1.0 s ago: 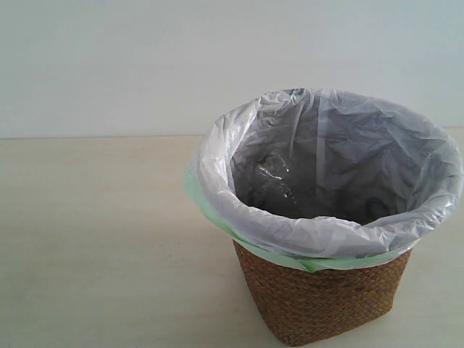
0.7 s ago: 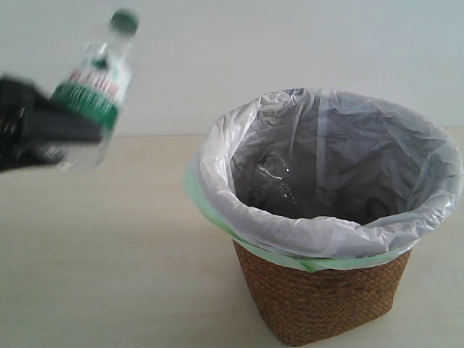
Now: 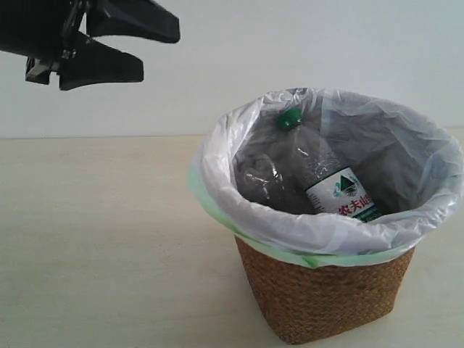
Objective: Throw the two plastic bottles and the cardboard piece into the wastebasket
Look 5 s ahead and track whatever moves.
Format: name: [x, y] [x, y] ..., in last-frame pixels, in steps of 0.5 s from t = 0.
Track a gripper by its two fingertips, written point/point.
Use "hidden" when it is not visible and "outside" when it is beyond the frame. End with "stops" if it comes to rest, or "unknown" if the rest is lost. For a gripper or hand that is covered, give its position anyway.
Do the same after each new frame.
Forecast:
robot's left gripper: [145, 72]/[179, 34] [43, 83]/[46, 82] outside outside outside outside outside outside stops

